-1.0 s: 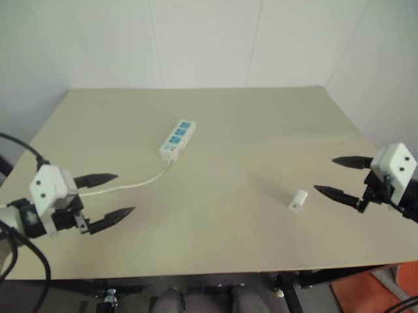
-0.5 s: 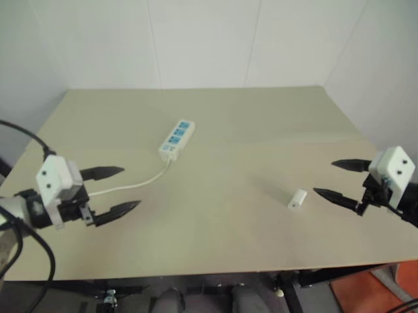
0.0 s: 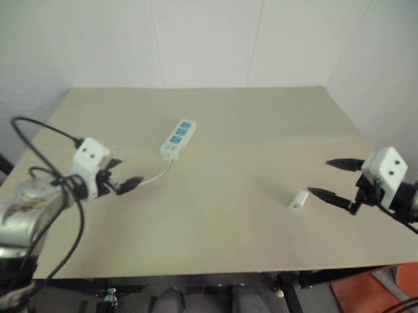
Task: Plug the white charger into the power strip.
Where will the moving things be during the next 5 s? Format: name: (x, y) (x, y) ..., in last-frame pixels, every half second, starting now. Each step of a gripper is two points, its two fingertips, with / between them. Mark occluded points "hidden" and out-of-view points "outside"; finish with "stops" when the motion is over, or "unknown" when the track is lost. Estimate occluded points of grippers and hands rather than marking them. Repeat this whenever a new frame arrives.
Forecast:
white power strip with blue sockets: (178, 140) (182, 143) (186, 148) (211, 181) (217, 192) (216, 192) (216, 192) (214, 192) (214, 194) (225, 213) (225, 213)
left gripper: (123, 160)/(144, 177) (146, 166)/(160, 176) (166, 173)/(172, 177) (177, 197)/(179, 201) (172, 188)/(175, 211) (195, 183)/(203, 209) (198, 179)/(206, 202) (199, 186)/(206, 209) (195, 186)/(205, 207) (205, 199)/(209, 224) (206, 200)/(211, 225)
right gripper: (325, 162)/(307, 187) (321, 163)/(303, 189) (320, 164)/(302, 189) (318, 166)/(299, 191) (315, 168)/(297, 193) (310, 166)/(293, 192) (306, 165)/(289, 192) (304, 165)/(288, 192) (304, 161)/(287, 189) (310, 158)/(304, 192) (292, 191)/(312, 215)

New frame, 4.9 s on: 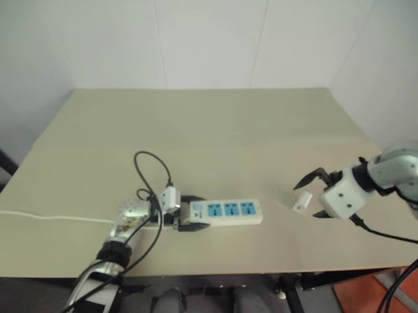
white charger: (298, 200) (298, 200) (302, 203) (271, 201) (239, 199) (214, 200) (214, 200) (214, 201) (216, 204) stops
left gripper: (206, 200)/(211, 225) (206, 200)/(211, 225) (206, 202)/(211, 227) (206, 202)/(211, 228) (206, 202)/(211, 229) (206, 203)/(211, 230) (206, 203)/(211, 230) (206, 203)/(211, 230) (206, 204)/(211, 230) (205, 204)/(209, 231) (203, 205)/(207, 233)
right gripper: (293, 190)/(312, 216) (288, 196)/(312, 212) (293, 207)/(308, 211) (262, 201)/(271, 207) (230, 195)/(233, 203) (206, 192)/(203, 202) (206, 192)/(203, 203) (207, 193)/(204, 204) (208, 195)/(206, 207) (209, 197)/(206, 211) (210, 197)/(207, 220)

